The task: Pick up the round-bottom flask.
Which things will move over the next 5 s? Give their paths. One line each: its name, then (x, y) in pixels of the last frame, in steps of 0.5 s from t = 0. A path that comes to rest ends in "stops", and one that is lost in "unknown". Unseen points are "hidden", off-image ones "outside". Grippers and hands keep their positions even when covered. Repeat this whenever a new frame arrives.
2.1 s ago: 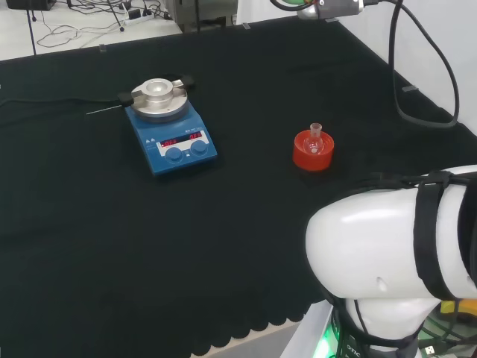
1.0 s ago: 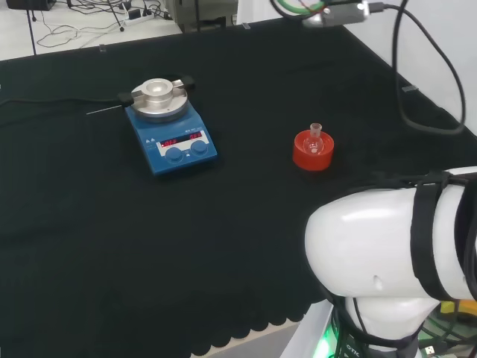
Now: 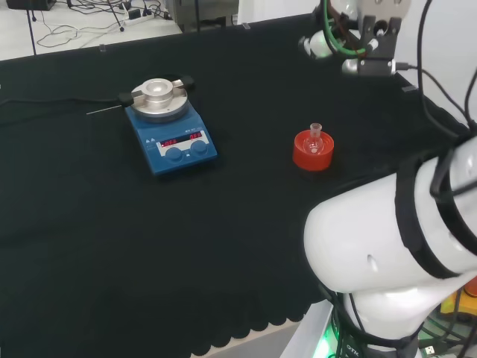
robot's hand: (312, 30) (309, 72) (302, 93) (318, 105) (348, 110) (318, 118) (315, 122) (320, 120) (316, 123) stops

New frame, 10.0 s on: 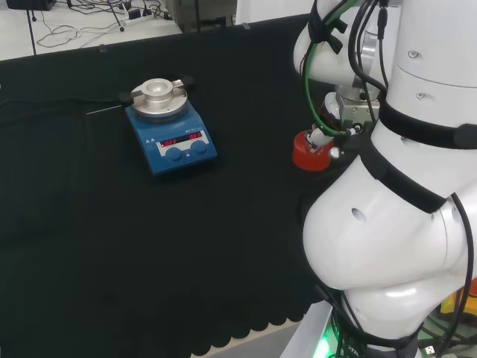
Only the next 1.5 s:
small glass round-bottom flask: (314, 140) (314, 132) (315, 124) (315, 119)
robot's hand: (315, 131) (322, 129) (321, 115) (317, 104)

